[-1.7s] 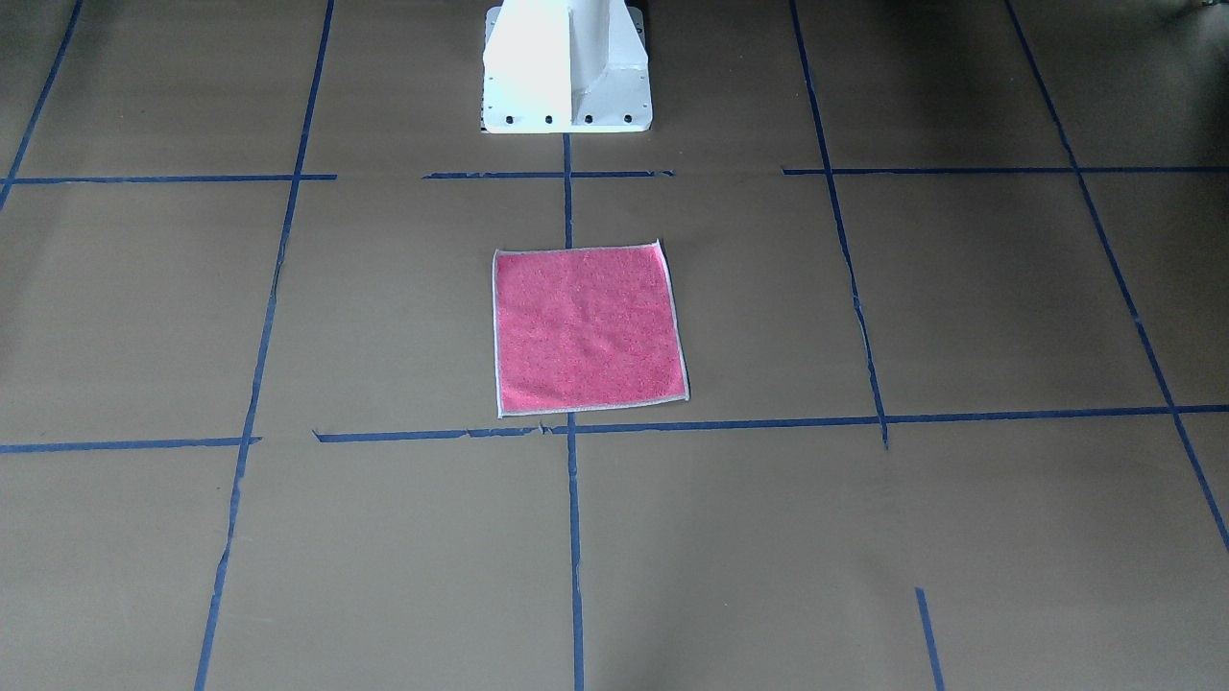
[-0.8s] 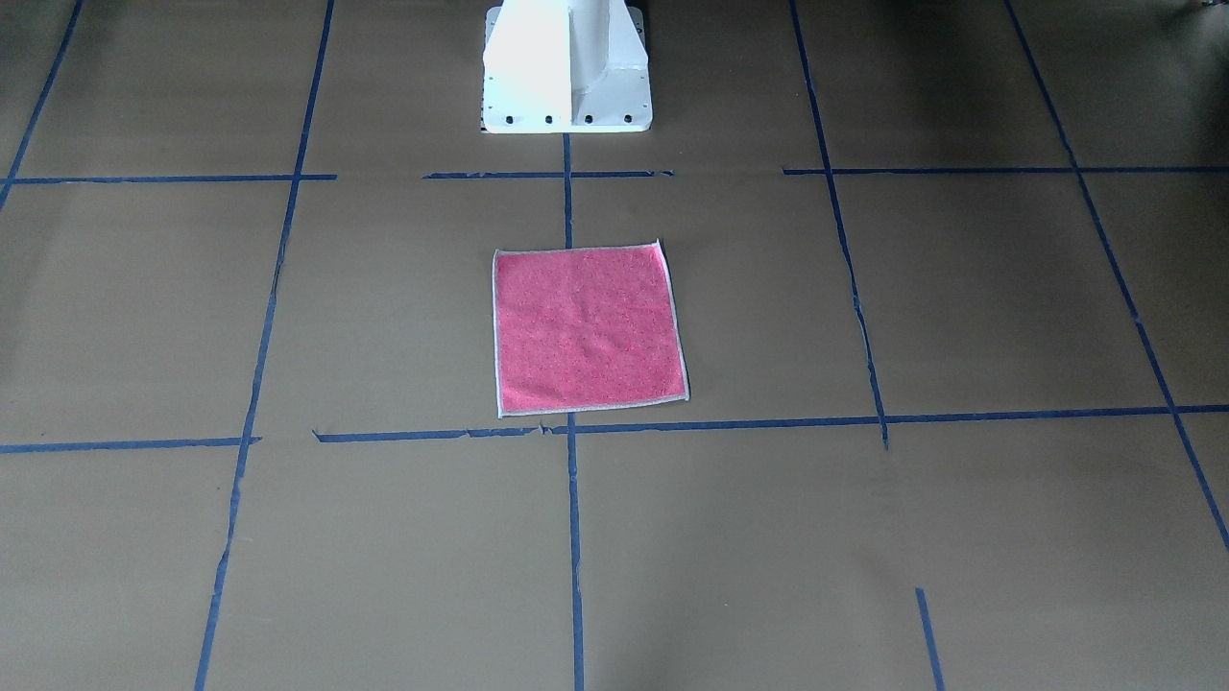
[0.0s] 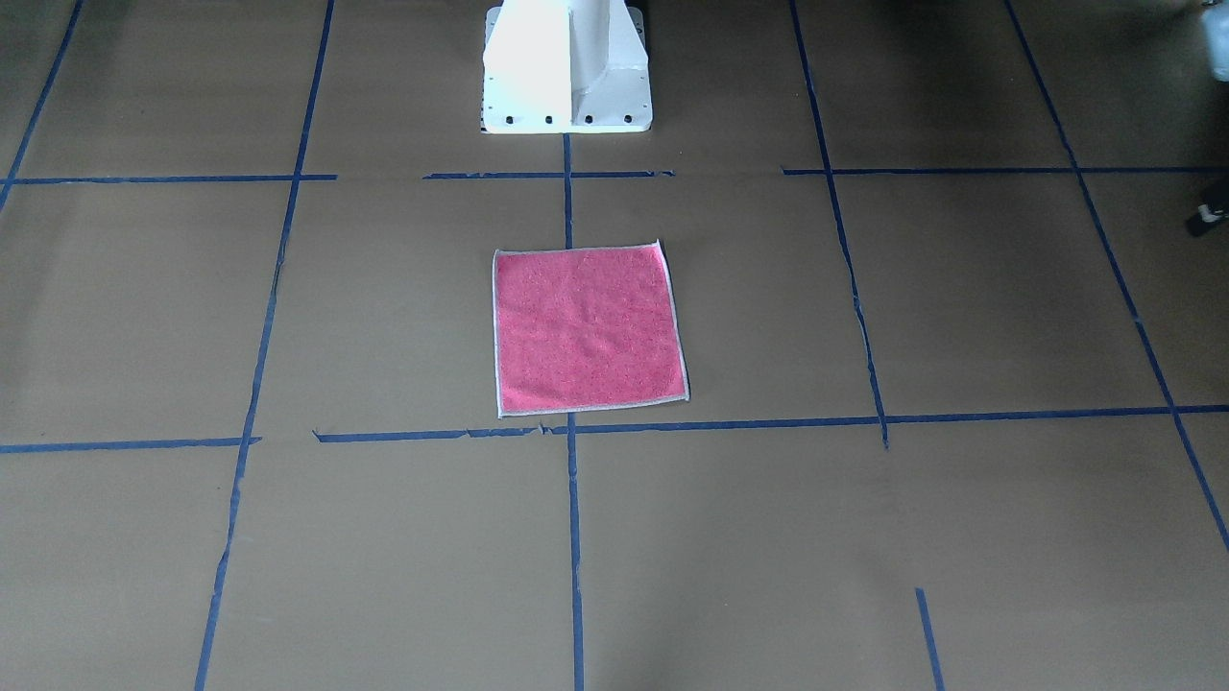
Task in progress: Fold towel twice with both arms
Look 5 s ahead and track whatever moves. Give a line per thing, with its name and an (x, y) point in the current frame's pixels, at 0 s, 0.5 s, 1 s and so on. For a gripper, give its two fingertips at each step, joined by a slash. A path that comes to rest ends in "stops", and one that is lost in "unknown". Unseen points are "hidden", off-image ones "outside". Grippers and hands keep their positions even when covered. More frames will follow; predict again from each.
robot's left gripper: outside/(1196, 232) (1021, 257)/(954, 259) (769, 233)/(706, 248) (689, 213)/(634, 230) (675, 235)/(638, 247) (670, 245)/(642, 254) (663, 250)/(650, 254) (655, 254)/(655, 254) stops
robot's right gripper: outside outside (150, 330)/(72, 341) (319, 319)/(250, 323) (381, 302)/(316, 305) (393, 292)/(327, 297) (394, 291)/(328, 295) (406, 287)/(340, 291) (467, 268)/(406, 265) (519, 245)/(463, 238) (513, 249)/(479, 243)

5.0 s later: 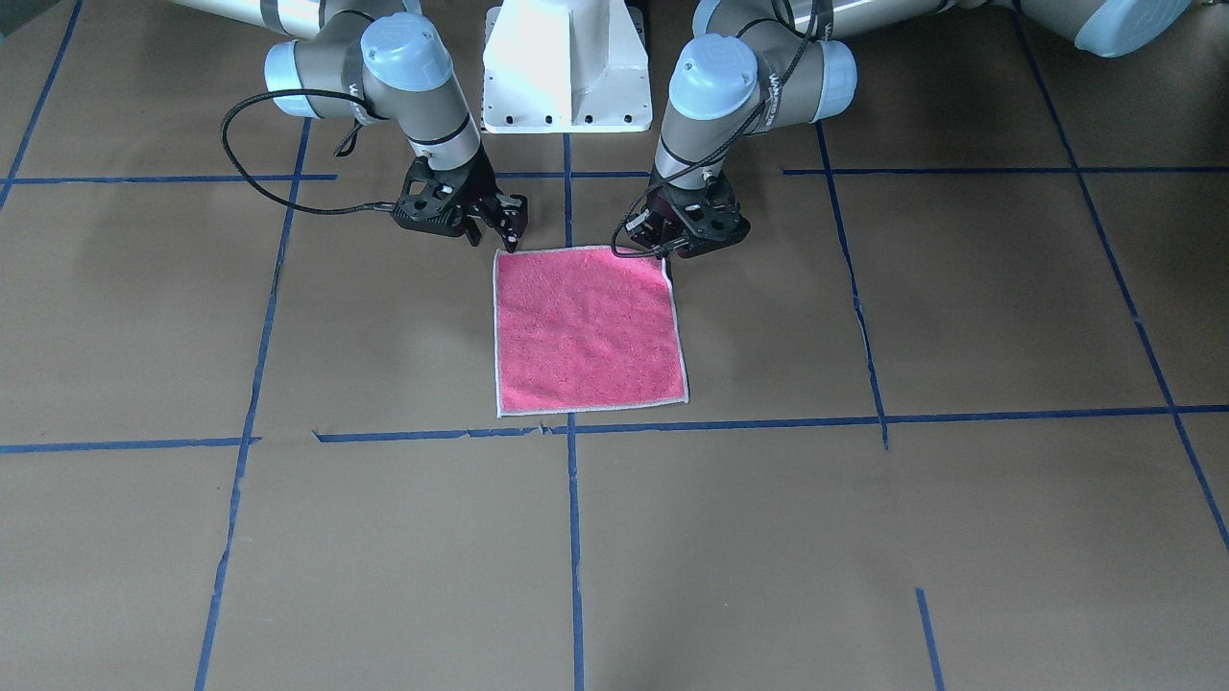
pink and grey towel: (588, 328) (588, 328) (588, 328) (588, 329) (589, 331) (590, 334) (590, 348) (591, 362) (590, 377) (590, 388) (590, 388)
robot's left gripper: (657, 258)/(656, 258) (658, 258)/(657, 258) (659, 258)/(658, 258) (660, 259)/(659, 259) (660, 259)/(659, 259) (666, 277)/(666, 277) (672, 297)/(671, 297) (674, 322)/(674, 323) (676, 373)/(673, 374) (730, 420)/(686, 438) (724, 381)/(666, 407)
robot's right gripper: (513, 249)/(479, 243) (510, 253)/(483, 248) (512, 255)/(485, 250) (510, 258)/(487, 254) (505, 258)/(504, 258) (511, 272)/(511, 272) (503, 299)/(503, 299) (522, 335)/(521, 335) (507, 397)/(506, 396) (511, 462)/(471, 447) (482, 479)/(419, 455)

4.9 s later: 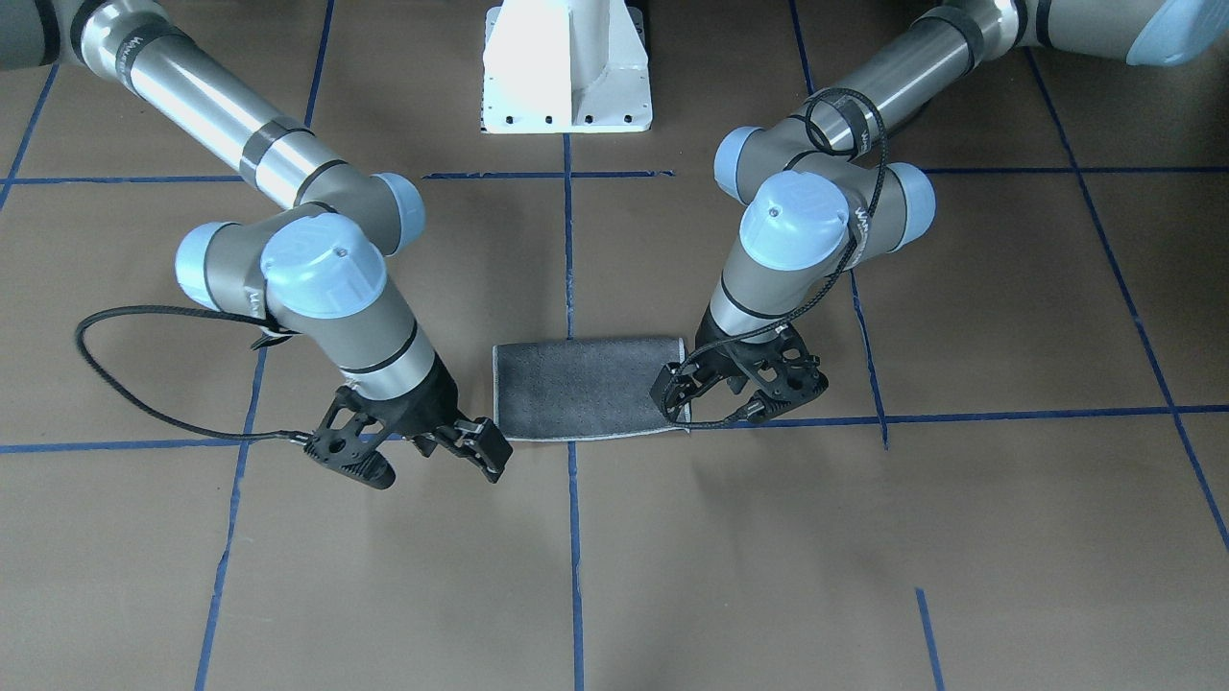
pink and grey towel: (590, 388) (590, 388) (590, 388) (587, 386) (584, 382) (553, 391) (521, 400) (508, 403) stops
robot's left gripper: (729, 395)/(669, 420) (700, 351)/(655, 382) (683, 341)/(648, 365) (669, 348)/(658, 356) (640, 332)/(639, 332) (532, 352)/(531, 353) (466, 389)/(465, 389) (454, 385)/(420, 399) (534, 350)/(466, 379) (733, 285)/(665, 300) (971, 252)/(901, 260)
robot's right gripper: (497, 476)/(435, 453) (431, 467)/(357, 446) (392, 454)/(312, 435) (388, 455)/(308, 435) (369, 453)/(289, 435) (267, 406)/(186, 397) (190, 386)/(109, 382) (174, 390)/(93, 385) (102, 384)/(13, 387) outside outside

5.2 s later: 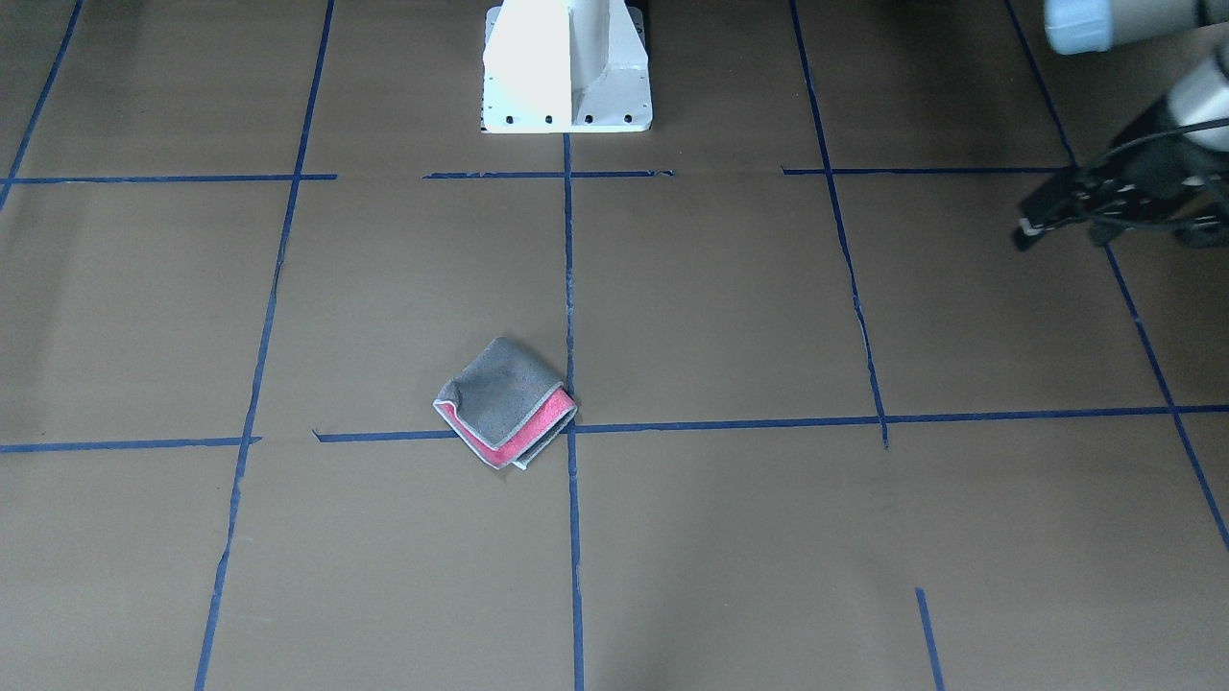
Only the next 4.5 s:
robot's left gripper: (1083, 245)/(1012, 249) outside outside outside outside outside stops

